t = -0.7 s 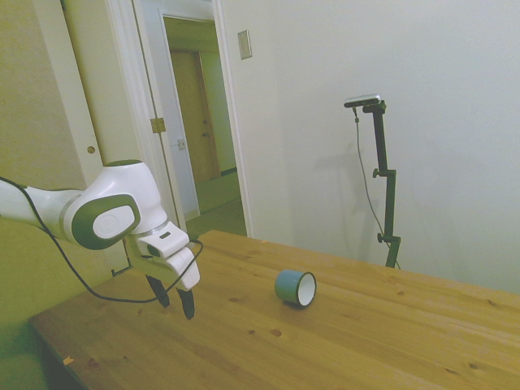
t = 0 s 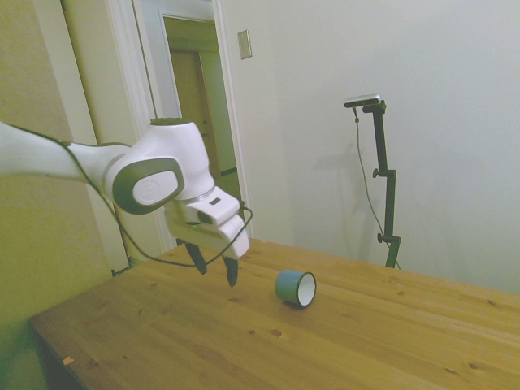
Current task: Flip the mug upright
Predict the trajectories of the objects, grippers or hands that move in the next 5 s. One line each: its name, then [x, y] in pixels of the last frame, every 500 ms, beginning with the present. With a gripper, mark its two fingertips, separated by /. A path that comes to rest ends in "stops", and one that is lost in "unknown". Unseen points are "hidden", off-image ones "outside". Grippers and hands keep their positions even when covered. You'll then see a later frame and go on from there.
teal enamel mug: [295, 288] [295, 288] [295, 288] [295, 288] [295, 288] [295, 288] [294, 288] [293, 288] [288, 286] [281, 284] [279, 280]
gripper: [234, 284]/[208, 272] [276, 268]/[249, 255] [316, 282]/[287, 265] [324, 284]/[296, 265] [310, 282]/[285, 262] [304, 287]/[281, 265] [297, 287]/[278, 264] [289, 284]/[271, 260] [287, 285]/[269, 261] [283, 279]/[272, 263] [279, 273]/[273, 264]

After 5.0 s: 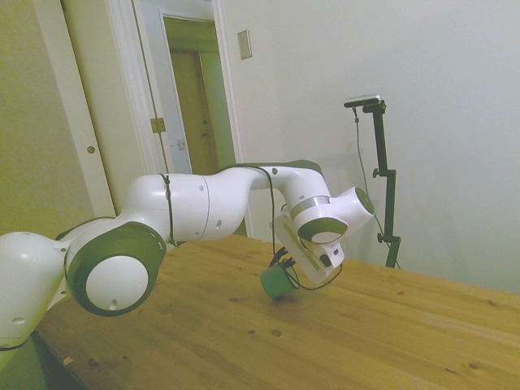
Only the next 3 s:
teal enamel mug: [279, 280] [284, 260] [284, 250] [268, 283] [256, 311] [258, 320] [258, 322]
gripper: [279, 273]/[273, 264] [279, 253]/[279, 253] [276, 237]/[276, 237] [261, 269]/[261, 269] [247, 302]/[247, 302] [249, 312]/[249, 312] [249, 314]/[249, 314]

